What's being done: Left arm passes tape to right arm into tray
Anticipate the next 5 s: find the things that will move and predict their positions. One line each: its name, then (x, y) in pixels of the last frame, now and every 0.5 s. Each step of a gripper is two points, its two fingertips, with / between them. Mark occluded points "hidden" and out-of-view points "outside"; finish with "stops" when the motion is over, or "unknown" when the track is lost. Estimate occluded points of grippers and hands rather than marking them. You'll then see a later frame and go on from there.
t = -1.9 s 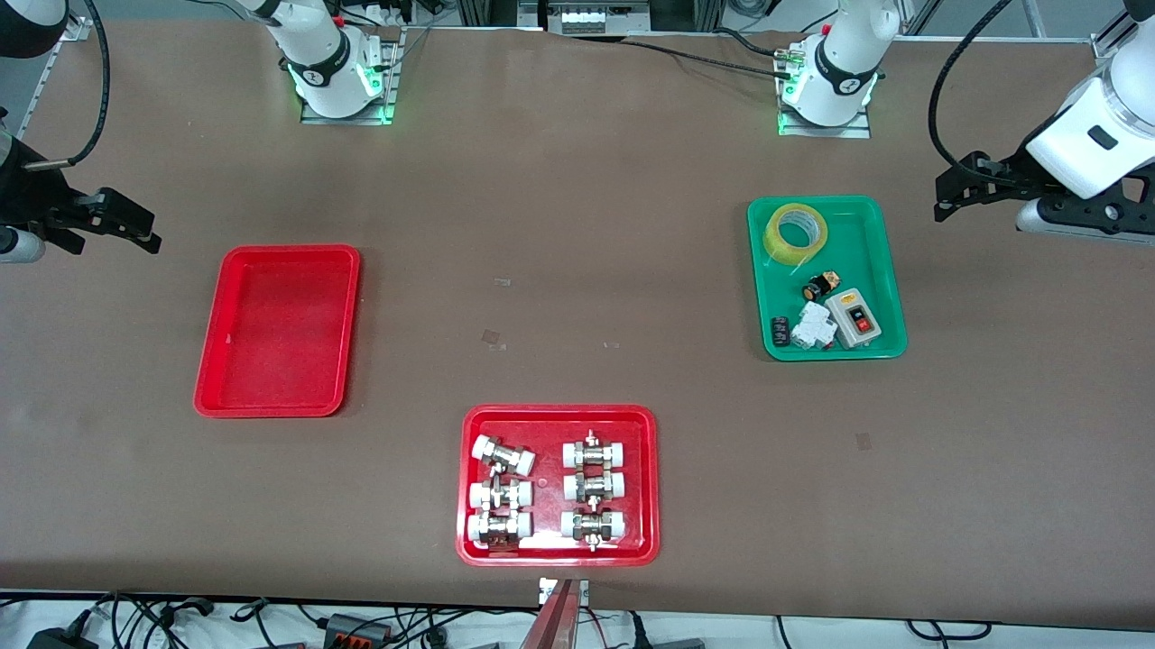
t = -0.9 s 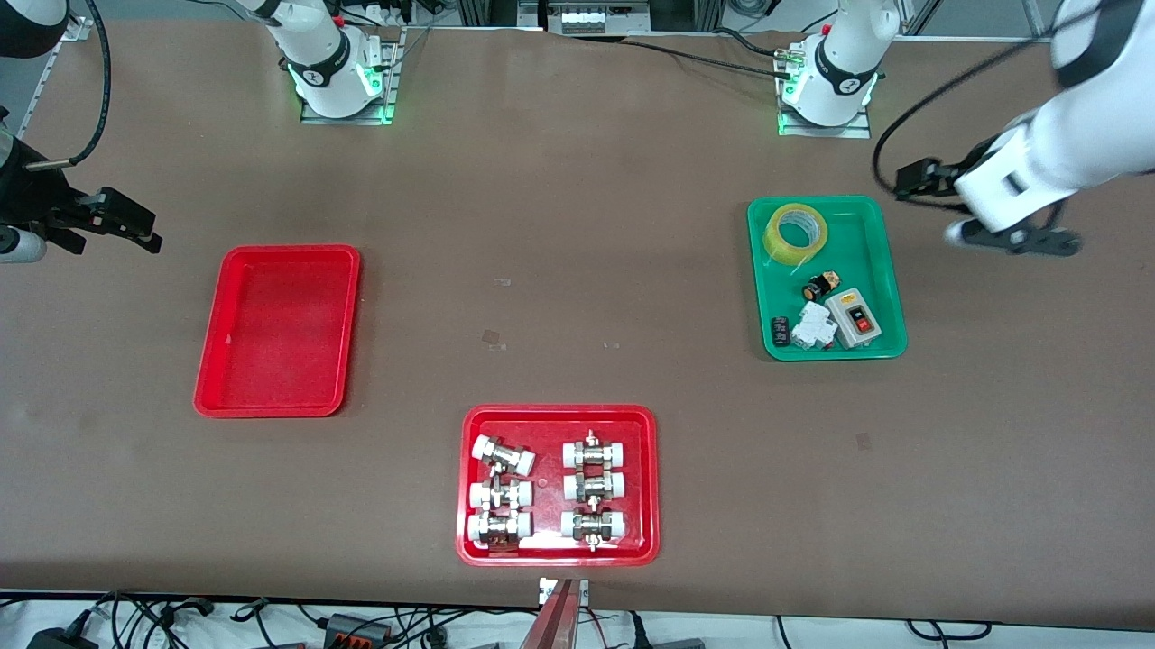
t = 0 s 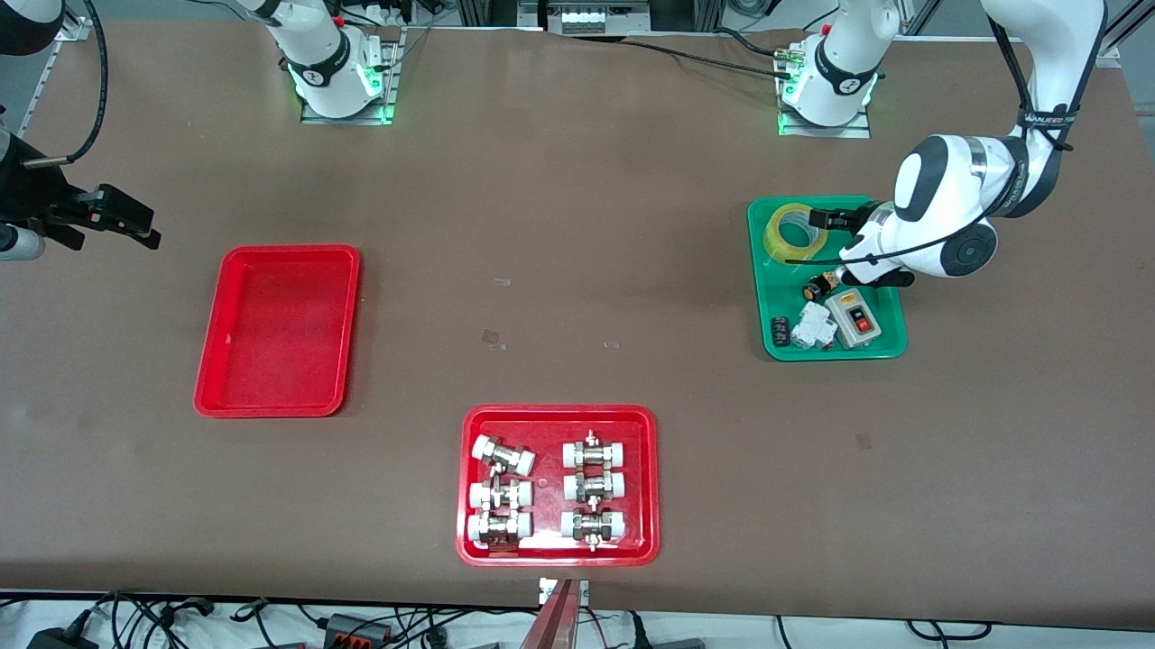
yellow tape roll: (796, 234) (796, 234) (796, 234) (796, 234) (805, 238) (729, 237) (622, 201) (552, 192) (544, 196) (549, 200) (552, 202)
robot's left gripper: (814, 214)/(859, 215) (802, 221)/(844, 221) (811, 221)/(827, 221) (813, 222)/(822, 222) (827, 227)/(837, 227) (768, 226)/(777, 227) (639, 180)/(647, 180) (569, 167)/(577, 165) (570, 176)/(578, 174) (575, 175)/(583, 173) (580, 177)/(588, 175)
robot's right gripper: (83, 243)/(153, 243) (83, 243)/(153, 242) (91, 245)/(161, 244) (114, 249)/(181, 247) (189, 251)/(251, 241) (251, 250)/(304, 236) (303, 245)/(346, 227) (337, 234)/(374, 208) (394, 200)/(436, 157) (450, 206)/(494, 165) (479, 216)/(524, 176)

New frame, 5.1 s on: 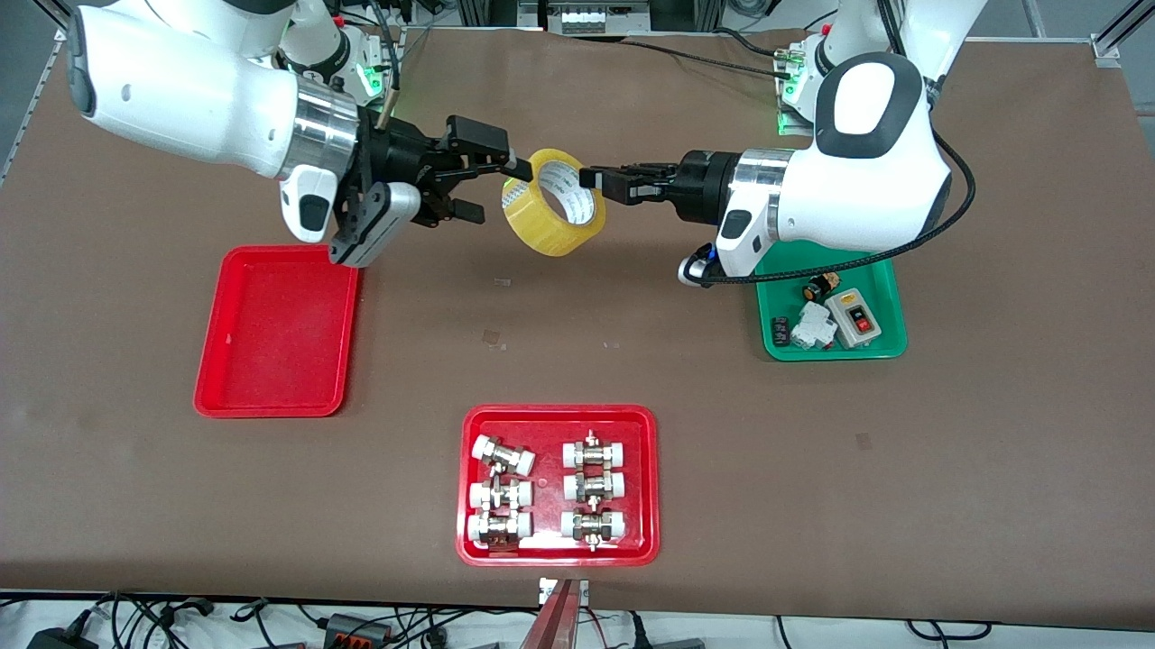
yellow tape roll: (552, 202) (553, 202) (554, 202) (555, 203) (559, 204) (554, 229) (457, 313) (384, 336) (333, 326) (293, 317) (284, 320)
robot's left gripper: (580, 177)/(588, 175) (580, 177)/(588, 175) (580, 177)/(588, 175) (582, 177)/(590, 175) (584, 170)/(599, 166) (643, 177)/(683, 168) (787, 180)/(841, 183) (878, 207)/(943, 222) (896, 223)/(961, 246) (945, 223)/(1014, 243) (958, 225)/(1035, 226)
robot's right gripper: (485, 214)/(530, 175) (497, 211)/(543, 174) (511, 202)/(556, 166) (523, 202)/(549, 181) (525, 201)/(551, 180) (526, 217)/(552, 200) (439, 310)/(459, 307) (300, 353)/(309, 358) (258, 332)/(264, 330) (271, 315)/(277, 313) (261, 320)/(273, 314)

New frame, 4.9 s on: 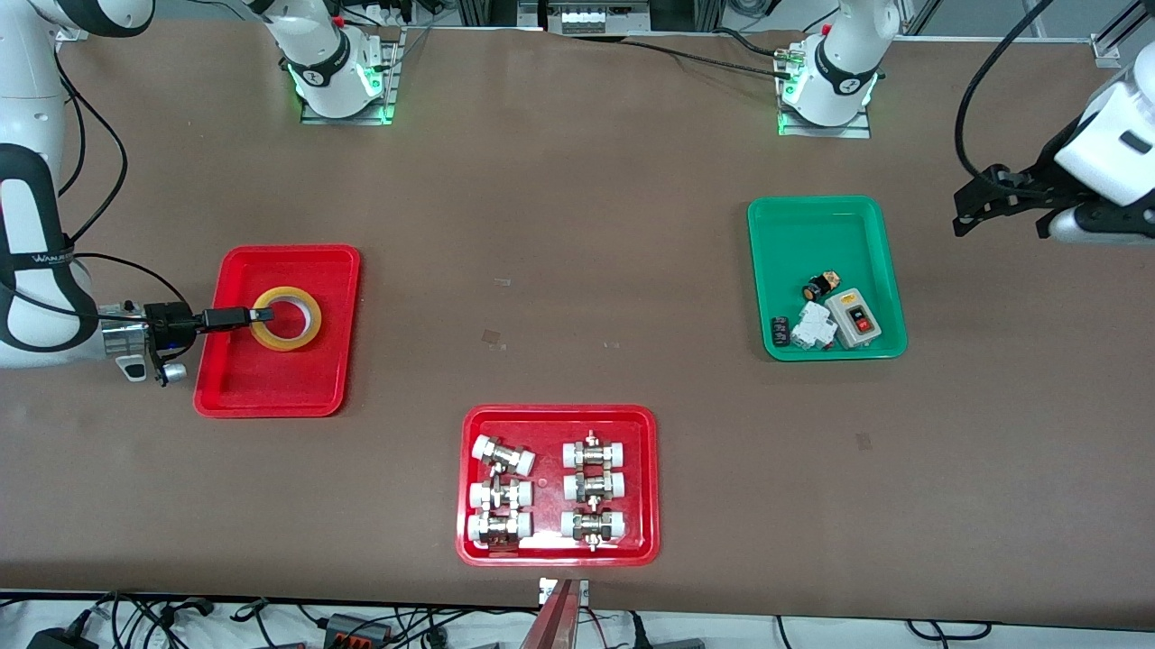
robot's left gripper: (957, 230)/(1034, 232) (919, 208)/(995, 206) (921, 208)/(997, 208) (928, 211)/(1005, 216) (943, 214)/(1019, 219) (946, 216)/(1022, 220) (947, 217)/(1022, 221) (947, 218)/(1023, 221) (947, 218)/(1023, 221) (948, 218)/(1024, 221) (960, 220)/(1035, 222)
robot's right gripper: (263, 318)/(273, 313) (258, 325)/(279, 315) (222, 325)/(254, 315) (193, 319)/(245, 316) (105, 321)/(172, 319) (77, 332)/(149, 331) (65, 319)/(138, 320) (88, 286)/(158, 287) (98, 264)/(166, 265) (97, 256)/(166, 256) (88, 251)/(157, 253)

